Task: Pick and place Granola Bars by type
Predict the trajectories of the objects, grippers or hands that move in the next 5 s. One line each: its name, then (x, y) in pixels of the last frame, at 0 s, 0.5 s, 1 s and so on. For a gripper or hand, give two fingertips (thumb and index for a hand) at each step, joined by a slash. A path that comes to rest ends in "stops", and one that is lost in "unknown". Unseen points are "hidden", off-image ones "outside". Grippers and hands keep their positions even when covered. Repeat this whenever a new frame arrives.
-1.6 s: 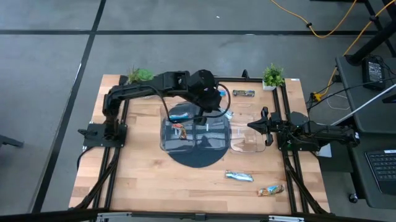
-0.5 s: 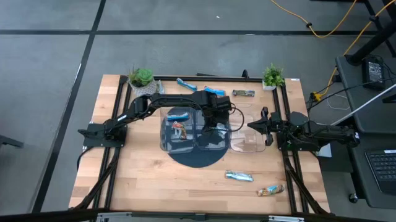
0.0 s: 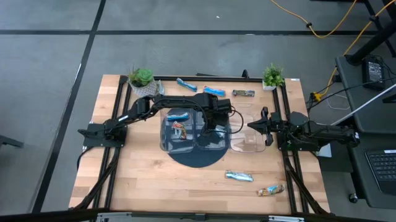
human hand: outside outside outside outside outside outside (58, 10)/(53, 15) (136, 12)/(132, 17) (206, 16)/(202, 20) (278, 13)/(272, 18) (335, 4)/(328, 9)
robot's left gripper: (214, 128)/(213, 129) (209, 126)/(208, 129) (214, 118)/(213, 121) (211, 111)/(212, 114) (204, 94)/(204, 97) (190, 94)/(190, 95) (181, 107)/(181, 108) (177, 119)/(177, 120) (172, 119)/(172, 121) (171, 120)/(171, 122) (170, 124)/(170, 125)
robot's right gripper: (248, 125)/(248, 125) (248, 125)/(248, 125) (248, 125)/(248, 125) (248, 125)/(248, 125) (248, 123)/(248, 123) (248, 123)/(248, 123) (248, 124)/(248, 123) (254, 115)/(254, 115) (260, 124)/(260, 124) (260, 134)/(260, 134) (248, 162)/(248, 161)

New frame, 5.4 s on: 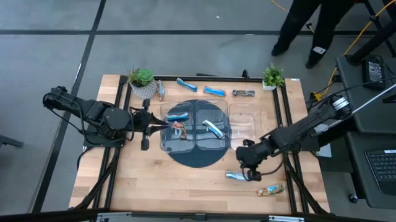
light blue granola bar: (239, 176) (239, 176) hidden hidden hidden hidden (241, 161) (247, 145) (256, 118) (254, 114) (247, 121)
human hand: outside outside (281, 4)/(278, 7) (246, 7)/(241, 10) outside outside outside outside outside outside outside
robot's left gripper: (169, 125)/(169, 127) (167, 135)/(167, 137) (167, 136)/(167, 138) (167, 136)/(167, 138) (167, 136)/(167, 138) (167, 137)/(167, 138) (167, 137)/(167, 138) (167, 136)/(167, 137) (168, 133)/(168, 135) (168, 124)/(168, 125) (168, 119)/(168, 121)
robot's right gripper: (241, 168)/(241, 168) (236, 180)/(237, 172) (238, 183)/(242, 174) (239, 182)/(242, 174) (241, 178)/(242, 177) (242, 182)/(242, 181) (241, 167)/(241, 166) (250, 143)/(251, 142) (253, 120)/(253, 119) (251, 115)/(252, 115) (244, 124)/(244, 123)

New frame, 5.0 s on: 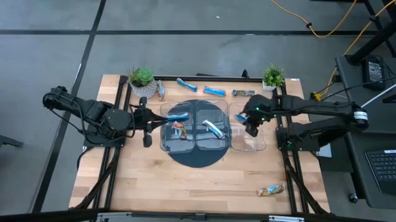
robot's right gripper: (244, 124)/(244, 123) (243, 121)/(243, 121) (243, 121)/(243, 120) (242, 121)/(243, 121) (241, 123)/(243, 120) (240, 127)/(243, 122) (250, 144)/(249, 139) (262, 169)/(260, 164) (267, 189)/(267, 184) (269, 199)/(271, 190) (267, 199)/(268, 185)

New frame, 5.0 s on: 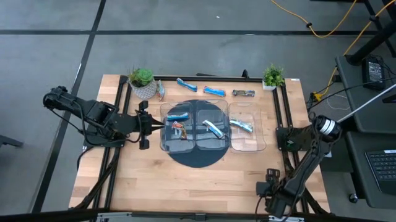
brown and blue granola bar: hidden hidden hidden (262, 166) (257, 134) (266, 107) (259, 117) (252, 127) (247, 133) (245, 134) (243, 136)
robot's left gripper: (165, 125)/(165, 126) (165, 124)/(165, 126) (165, 124)/(165, 125) (165, 124)/(165, 125) (165, 124)/(165, 126) (165, 123)/(165, 125) (165, 119)/(165, 121) (165, 117)/(165, 119) (165, 116)/(165, 117) (164, 118)/(165, 119) (164, 122)/(164, 123)
robot's right gripper: (267, 199)/(268, 185) (269, 193)/(269, 190) (272, 191)/(272, 189) (254, 164)/(254, 163) (251, 137)/(251, 136) (264, 103)/(264, 102) (254, 116)/(254, 115) (247, 132)/(247, 132) (243, 136)/(243, 135) (240, 139)/(240, 138) (239, 142)/(240, 141)

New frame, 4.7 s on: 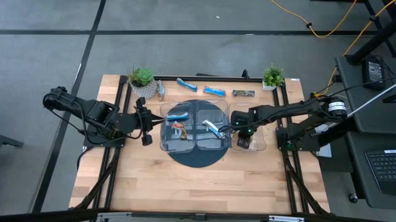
dark granola bar: (244, 93) (244, 93) (244, 93) hidden (244, 93) (244, 93) (244, 93) (243, 93) (242, 84) (236, 72) (236, 75)
robot's left gripper: (164, 119)/(164, 120) (164, 123)/(164, 124) (164, 124)/(164, 125) (164, 124)/(164, 126) (163, 115)/(164, 116) (163, 111)/(163, 112) stops
robot's right gripper: (239, 139)/(240, 138) (239, 140)/(239, 139) (239, 132)/(243, 124) (243, 108)/(247, 99) (249, 76)/(253, 66) (240, 85)/(244, 76) (241, 96)/(246, 88) (242, 98)/(244, 92) (242, 88)/(243, 87) (233, 75)/(233, 74) (230, 76)/(230, 75)

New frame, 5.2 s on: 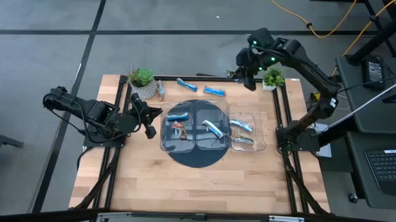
dark granola bar: (236, 76) (231, 88) (226, 98) (222, 100) (219, 102) (216, 106) (212, 113) (213, 115) (212, 118) (212, 121) (211, 123)
robot's right gripper: (232, 79)/(232, 78) (232, 88)/(232, 87) (222, 98)/(222, 97) (217, 94)/(217, 93) (215, 95)/(214, 94) (211, 108)/(211, 107) (211, 115)/(211, 115) (213, 117)/(214, 116) (212, 119)/(214, 114) (211, 129)/(213, 123) (214, 129)/(216, 123)

